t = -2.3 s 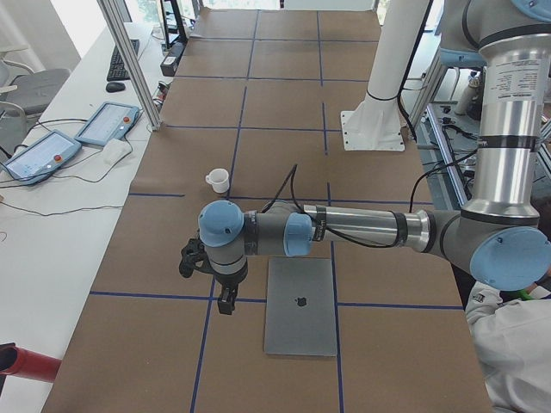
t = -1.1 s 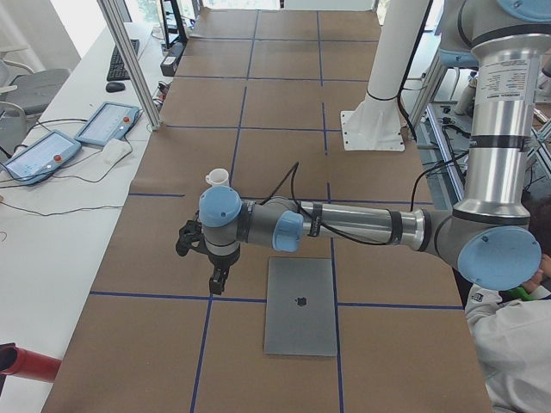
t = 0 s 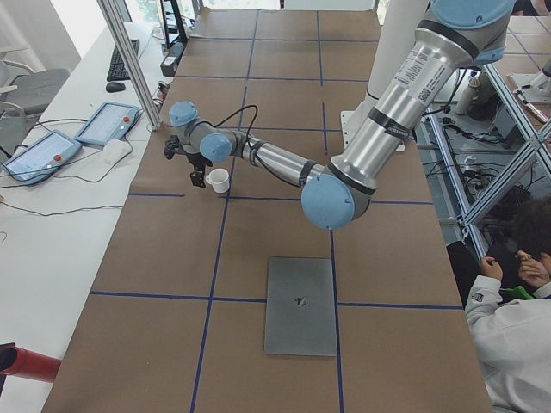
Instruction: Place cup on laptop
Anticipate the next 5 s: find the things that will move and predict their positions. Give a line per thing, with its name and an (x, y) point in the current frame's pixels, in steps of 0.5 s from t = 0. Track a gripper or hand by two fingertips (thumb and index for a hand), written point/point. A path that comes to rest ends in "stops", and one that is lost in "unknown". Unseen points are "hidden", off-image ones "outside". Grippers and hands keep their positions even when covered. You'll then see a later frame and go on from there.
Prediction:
white cup: (219, 181) (219, 181) (219, 181) (219, 180) (228, 185) (246, 203) (268, 233) (290, 262) (299, 279) (301, 288) (302, 297)
robot gripper: (198, 187)/(201, 182) (198, 185)/(201, 181) (200, 185)/(203, 181) (204, 184)/(206, 181) (212, 188)/(214, 186) (229, 208)/(231, 206) (251, 241)/(252, 238) (273, 273)/(273, 271) (282, 291)/(282, 289) (285, 302)/(285, 299) (286, 310)/(286, 307)
human hand on the right: (527, 259)/(518, 253) (529, 261)/(521, 253) (534, 262)/(529, 254) (540, 262)/(538, 256) (537, 262)/(532, 256) (534, 262)/(526, 256) outside outside outside outside outside

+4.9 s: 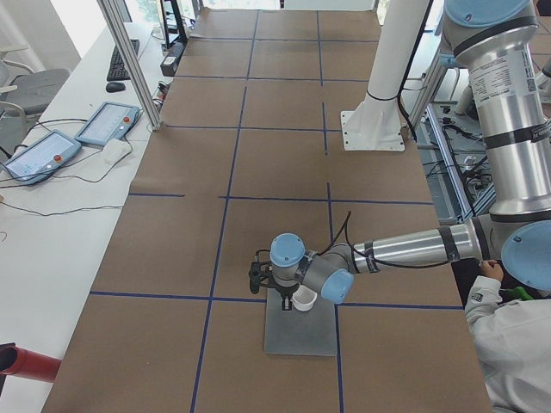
robot gripper: (287, 311)/(287, 308) (283, 305)/(284, 300) (278, 301)/(279, 295) (270, 303)/(271, 297) (262, 305)/(263, 299) (257, 307)/(257, 301) (261, 310)/(262, 304) (265, 314)/(266, 307) (262, 314)/(263, 307) stops

